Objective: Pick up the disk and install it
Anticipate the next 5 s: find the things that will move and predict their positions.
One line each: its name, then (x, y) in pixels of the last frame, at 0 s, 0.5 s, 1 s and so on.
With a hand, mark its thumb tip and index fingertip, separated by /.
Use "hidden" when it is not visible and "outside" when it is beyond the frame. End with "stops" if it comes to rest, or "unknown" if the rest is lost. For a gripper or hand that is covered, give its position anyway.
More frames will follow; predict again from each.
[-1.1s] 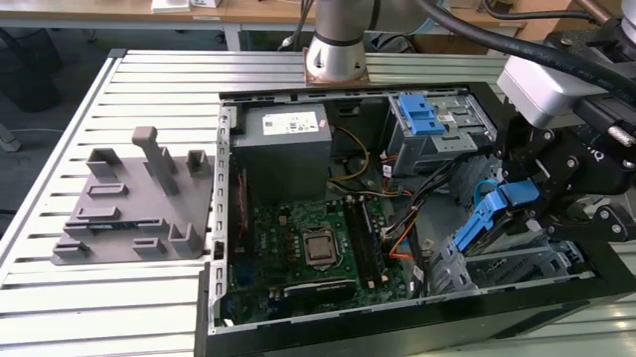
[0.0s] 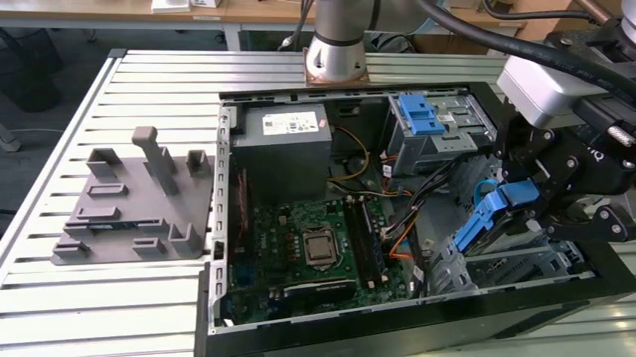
hard disk in blue caddy: (494, 221) (494, 221) (494, 221) (494, 221) (493, 223) (492, 225) (491, 227) (489, 229) (485, 232) (479, 239) (475, 244)
hand on the left: outside outside outside outside outside outside (507, 243)/(487, 202) (506, 243)/(484, 202) (504, 245)/(479, 204) (498, 250)/(473, 208) (480, 253)/(457, 216)
hand on the right: outside outside outside outside outside outside outside outside outside (549, 247)/(563, 201) (525, 255)/(530, 204)

